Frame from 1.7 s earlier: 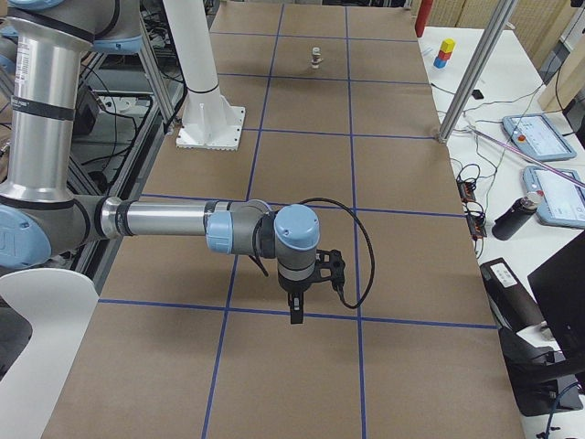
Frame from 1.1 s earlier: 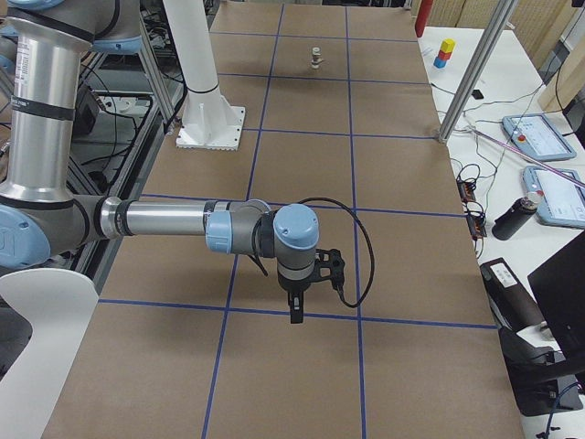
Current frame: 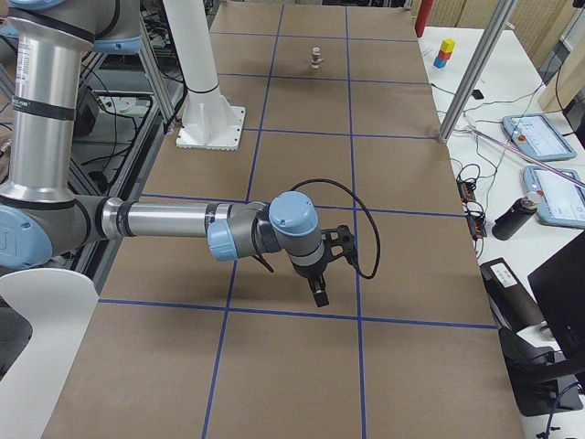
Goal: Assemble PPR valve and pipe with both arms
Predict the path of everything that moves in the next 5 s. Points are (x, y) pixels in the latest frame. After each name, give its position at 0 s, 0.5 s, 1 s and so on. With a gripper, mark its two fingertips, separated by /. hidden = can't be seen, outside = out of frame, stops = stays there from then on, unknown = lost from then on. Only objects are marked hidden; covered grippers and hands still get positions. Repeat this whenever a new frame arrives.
white PPR valve: (316, 58) (316, 58) (316, 58) (316, 58) (316, 58) (316, 58) (316, 58) (316, 56) (315, 59) (313, 77) (311, 94)
robot's left gripper: outside (324, 4)/(317, 7) (321, 21)/(314, 25) (315, 39)/(309, 45) (316, 45)/(310, 52) (319, 49)/(313, 57) (318, 54)/(312, 62) (315, 57)/(312, 61) (316, 56)/(314, 59) (314, 74)/(313, 79) (309, 92)/(309, 98)

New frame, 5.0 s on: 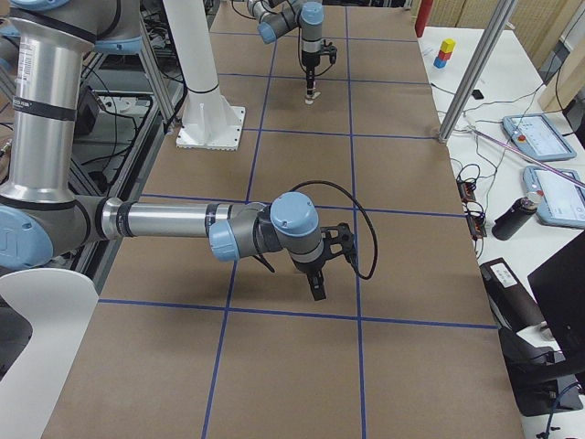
white PPR valve: (311, 93) (316, 105) (321, 116) (325, 124) stops
robot's left gripper: (309, 91)/(309, 97) (320, 112)/(320, 118) (324, 121)/(325, 127) (325, 122)/(325, 128) (325, 119)/(326, 129) (325, 111)/(326, 124) (317, 70)/(314, 81) (330, 19)/(322, 29) outside outside outside
robot's right gripper: (314, 261)/(321, 293) (314, 261)/(321, 293) (314, 261)/(321, 293) (314, 262)/(321, 293) (314, 262)/(320, 293) (314, 261)/(321, 293) (315, 249)/(320, 280) (314, 233)/(318, 262) (312, 237)/(315, 264) (312, 251)/(315, 276) (309, 252)/(313, 276)

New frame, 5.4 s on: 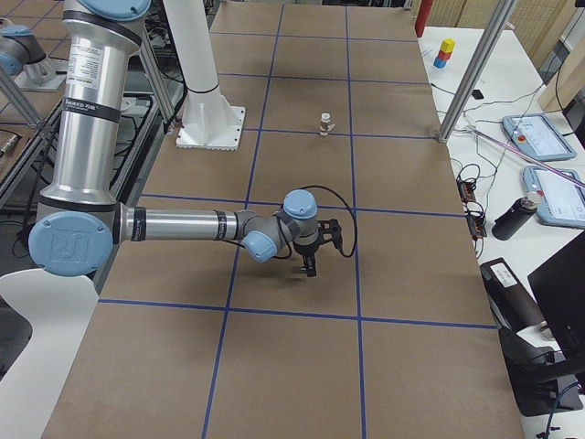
small metal pipe fitting: (305, 269) (306, 267) (307, 262) (318, 217) (329, 173) (336, 135) (332, 112) (328, 105) (325, 107) stops
robot's right gripper: (308, 255)/(312, 274) (308, 260)/(310, 273) (310, 258)/(311, 265) (323, 231)/(324, 238) (338, 176)/(338, 183) (338, 122)/(337, 128) (335, 102)/(333, 106) (331, 101)/(328, 105) (327, 105)/(325, 108) stops

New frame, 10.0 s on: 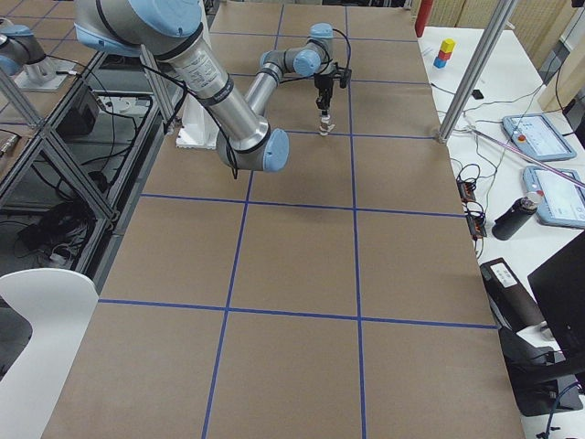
robot's right gripper: (326, 112)/(324, 115) (326, 112)/(324, 116) (326, 111)/(324, 116) (327, 109)/(323, 116) (327, 108)/(323, 116) (334, 94)/(328, 107) (347, 104)/(344, 120) (353, 151)/(357, 170) (333, 220)/(340, 245) (299, 268)/(298, 299) (288, 280)/(283, 312)

